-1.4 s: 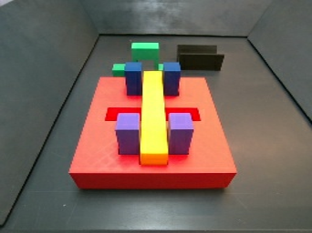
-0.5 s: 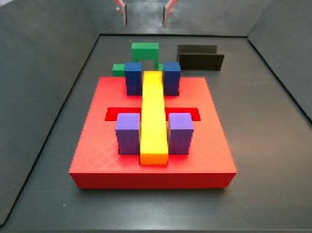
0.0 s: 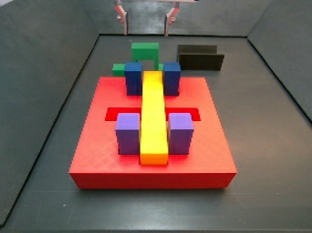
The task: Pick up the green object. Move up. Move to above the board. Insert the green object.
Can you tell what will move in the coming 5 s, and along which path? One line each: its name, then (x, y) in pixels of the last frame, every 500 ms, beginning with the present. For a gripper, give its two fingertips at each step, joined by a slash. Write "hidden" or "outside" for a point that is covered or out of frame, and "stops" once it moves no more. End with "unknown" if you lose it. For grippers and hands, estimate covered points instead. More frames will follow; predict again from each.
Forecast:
green arch-shaped block: (145, 62) (145, 62) (145, 62) (145, 62) (145, 62) (145, 62) (143, 61) (145, 60) (148, 60) (148, 61) (150, 42)
gripper: (164, 34)/(127, 33) (165, 41)/(128, 40) (163, 44)/(127, 43) (162, 47)/(126, 45) (162, 52)/(126, 51) (160, 60)/(126, 58) (151, 60)/(136, 59) (153, 59)/(138, 59) (156, 59)/(140, 59) (156, 60)/(141, 60) (158, 33)/(141, 33)

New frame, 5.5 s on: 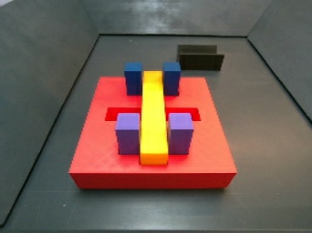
green arch-shaped block: hidden hidden hidden (165, 2) (171, 21) (172, 48) (166, 66) (161, 72) (159, 75) (156, 78) (153, 81)
gripper: outside outside outside outside (190, 7)/(160, 7) (186, 41)/(158, 41) (177, 61)/(152, 62) (173, 65)/(148, 65) (169, 68)/(144, 69) (161, 70)/(136, 70) (165, 76)/(140, 76)

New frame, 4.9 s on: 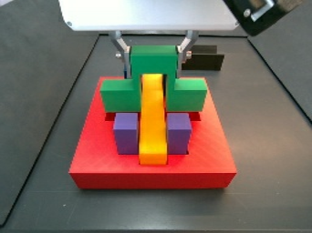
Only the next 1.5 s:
green arch-shaped block: (154, 80) (152, 85) (152, 90) (155, 94)
gripper: (165, 74)/(141, 74) (163, 80)/(139, 80) (164, 85)/(140, 85) (167, 91)/(144, 91)

